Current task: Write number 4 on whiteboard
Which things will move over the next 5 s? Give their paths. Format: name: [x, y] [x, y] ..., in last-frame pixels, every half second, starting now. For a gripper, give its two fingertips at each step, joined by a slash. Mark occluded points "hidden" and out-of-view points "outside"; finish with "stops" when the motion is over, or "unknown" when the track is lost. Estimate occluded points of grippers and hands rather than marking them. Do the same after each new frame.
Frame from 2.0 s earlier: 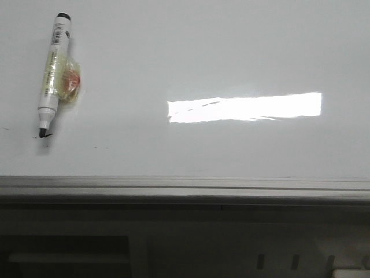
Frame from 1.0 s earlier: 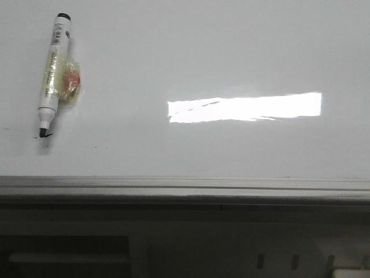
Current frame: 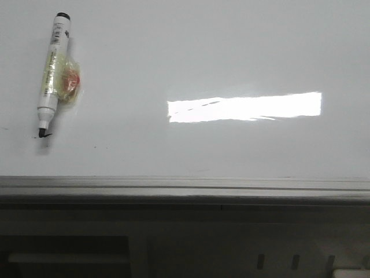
white marker with taped red magnet: [56, 75] [56, 75] [56, 75] [55, 75] [54, 74] [50, 72] [128, 16] [160, 15] [158, 21] [154, 29] [154, 38]
left gripper: outside outside outside outside outside [55, 115]/[24, 45] [116, 65]/[103, 51] [127, 79]/[119, 44] [124, 85]/[118, 46] [120, 92]/[110, 55] [113, 98]/[106, 58]
right gripper: outside outside outside outside outside outside outside outside outside [119, 63]/[124, 38] [127, 60]/[138, 44]

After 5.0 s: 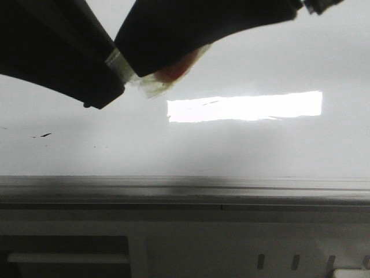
white marker with taped red magnet: [154, 38] [208, 38] [262, 38] [276, 42] [266, 22] [255, 5] [261, 4] [259, 38] [266, 38] [276, 35] [271, 40]
left gripper: [113, 98]/[106, 58] [66, 67]/[62, 35] [19, 36]/[18, 12] outside outside outside outside outside outside outside outside
right gripper: [127, 60]/[138, 44] [176, 58]/[185, 44] [225, 55]/[233, 44] [241, 55]/[248, 46] [237, 30]/[244, 24] [227, 13]/[234, 8] [232, 12]/[240, 7] [231, 47]/[240, 40] [239, 48]/[247, 40] [250, 46]/[258, 38] [244, 50]/[252, 42]

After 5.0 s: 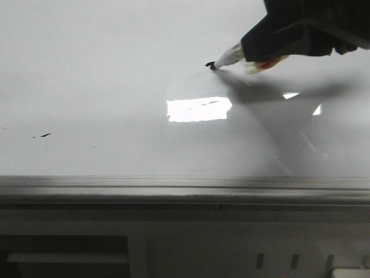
white marker with taped red magnet: [271, 40] [237, 76] [280, 76] [323, 76] [317, 64] [299, 48] [280, 32] [278, 29] [273, 42] [274, 47] [275, 52]
right gripper: [244, 50]/[252, 42] [206, 89]/[220, 72] [252, 87]/[263, 74] [297, 85]/[307, 75] [292, 73]/[301, 64] [274, 58]/[282, 49] [256, 43]/[264, 35] [253, 40]/[261, 32] [247, 53]/[256, 45] [246, 61]/[255, 51] [246, 69]/[255, 58]

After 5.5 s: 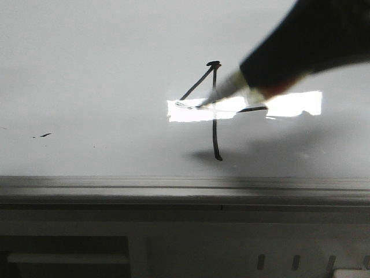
white marker with taped red magnet: [276, 57] hidden hidden hidden hidden hidden hidden [128, 9] [101, 10] [89, 37] [105, 41]
left gripper: outside outside outside outside outside outside [72, 12]/[52, 0] [109, 75]/[77, 35] [119, 62]/[89, 39] [107, 82]/[107, 33] [126, 84]/[137, 36]

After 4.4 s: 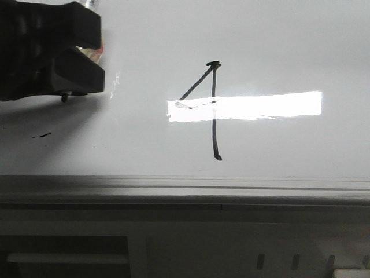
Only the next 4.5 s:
white marker with taped red magnet: [84, 37] [106, 41] [102, 44] [104, 43] [86, 84] stops
left gripper: [103, 81]/[99, 32] [123, 85]/[136, 38] [136, 81]/[142, 25] [158, 72]/[146, 15] [112, 22]/[46, 52] [74, 0]/[46, 10] outside outside outside outside

